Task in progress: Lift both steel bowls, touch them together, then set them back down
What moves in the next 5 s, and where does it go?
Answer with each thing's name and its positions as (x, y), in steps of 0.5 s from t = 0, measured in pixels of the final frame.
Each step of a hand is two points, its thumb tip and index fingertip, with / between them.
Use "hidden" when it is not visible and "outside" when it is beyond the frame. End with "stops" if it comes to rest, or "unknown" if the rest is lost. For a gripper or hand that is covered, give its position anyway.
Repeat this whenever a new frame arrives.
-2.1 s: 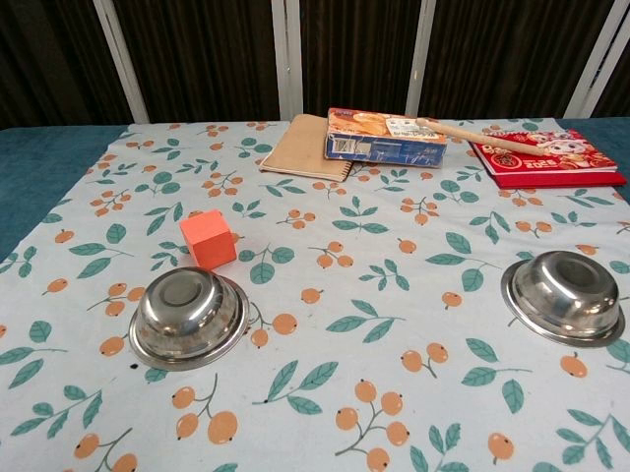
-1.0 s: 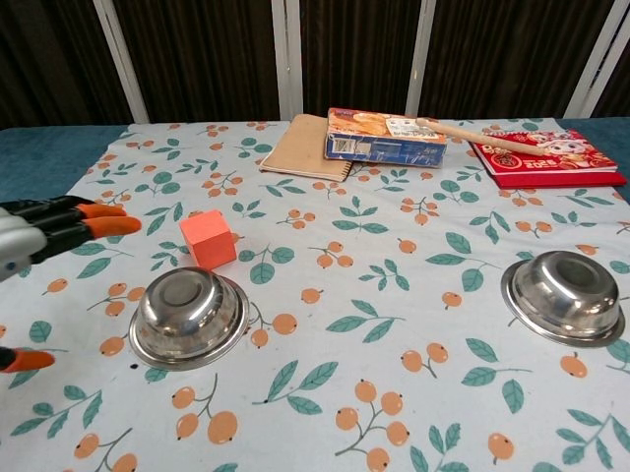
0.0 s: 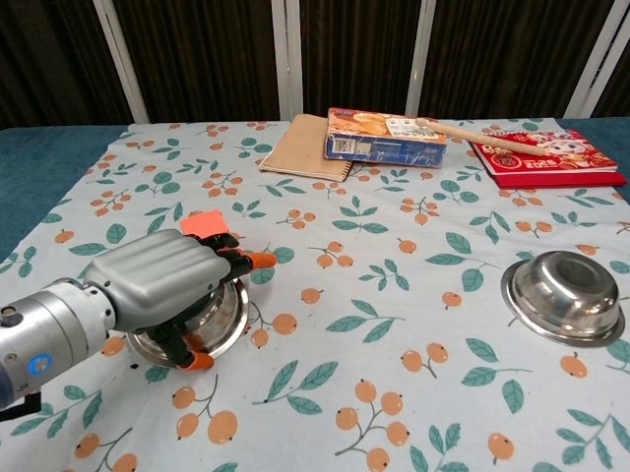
steel bowl: (187, 318) (172, 324) (170, 324) (170, 324) (182, 321) (180, 303) (155, 250) (98, 220) (79, 204) (80, 209) (92, 218)
left robot hand: (212, 362)/(275, 260) (194, 367)/(261, 257) (185, 373)/(246, 260) (169, 374)/(227, 262) (182, 367)/(225, 281) (180, 349)/(222, 262) (151, 296)/(197, 206) (94, 262)/(144, 180) (78, 245)/(125, 163) (79, 251)/(125, 170) (91, 260)/(136, 180)
right robot hand: outside outside outside outside outside outside outside (615, 303)/(584, 215) (557, 336)/(496, 250) (570, 330)/(510, 248) (568, 332)/(511, 252)

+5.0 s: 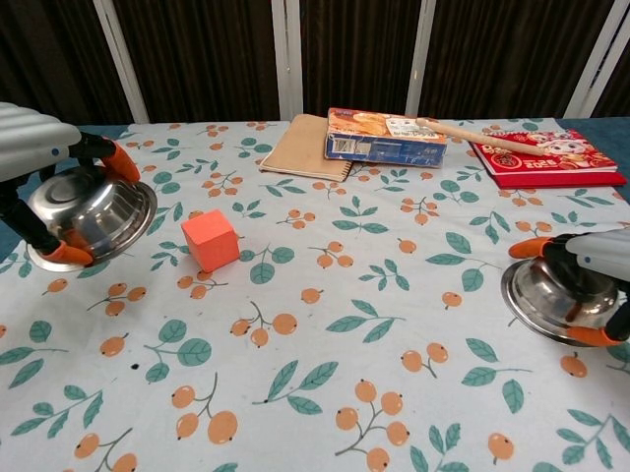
steel bowl: (92, 218) (93, 218) (96, 222) (109, 211) (160, 170) (191, 79) (261, 83) (308, 88) (330, 86) (314, 83) (304, 89)
steel bowl: (563, 298) (567, 304) (569, 301) (582, 266) (604, 182) (626, 71) (575, 75) (495, 91) (420, 105) (423, 100) (455, 88)
left robot hand: (91, 260)/(136, 180) (93, 260)/(138, 181) (96, 264)/(141, 184) (108, 254)/(153, 170) (159, 215)/(200, 112) (198, 149)/(222, 0) (262, 159)/(294, 0) (305, 169)/(344, 0) (326, 171)/(363, 1) (311, 168)/(341, 0) (295, 174)/(340, 1)
right robot hand: (568, 332)/(511, 252) (569, 329)/(513, 249) (568, 327)/(520, 262) (581, 287)/(538, 224) (603, 178)/(574, 125) outside (604, 6)/(613, 44) (521, 21)/(544, 60) (435, 30)/(460, 74) (436, 24)/(461, 70) (473, 14)/(495, 58)

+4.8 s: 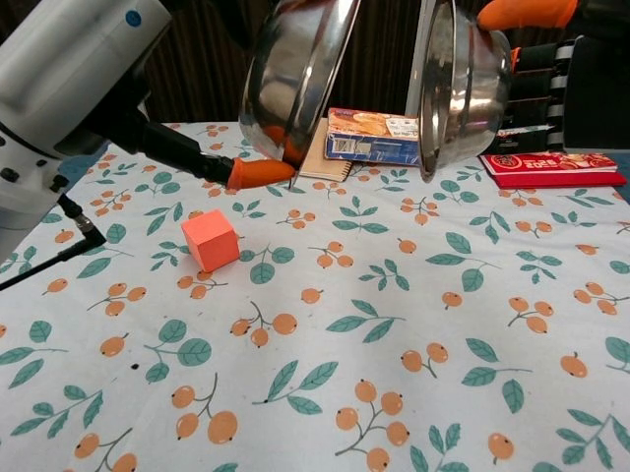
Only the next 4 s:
steel bowl: (299, 87) (311, 92) (338, 104) (333, 104) (234, 147) (211, 250) (193, 301) (183, 319) (181, 323)
steel bowl: (464, 88) (443, 88) (416, 92) (449, 85) (527, 144) (529, 242) (526, 295) (523, 308) (520, 318)
left robot hand: (292, 171)/(330, 0) (298, 178)/(354, 3) (330, 191)/(390, 17) (314, 195)/(379, 14) (214, 226)/(282, 71) (188, 308)/(256, 199) (171, 349)/(236, 262) (166, 361)/(246, 254) (148, 346)/(233, 217)
right robot hand: (479, 20)/(502, 61) (463, 6)/(485, 54) (434, 6)/(458, 57) (470, 0)/(490, 41) (531, 111)/(508, 85) (533, 254)/(492, 197) (531, 323)/(480, 235) (528, 330)/(480, 237) (514, 319)/(473, 233)

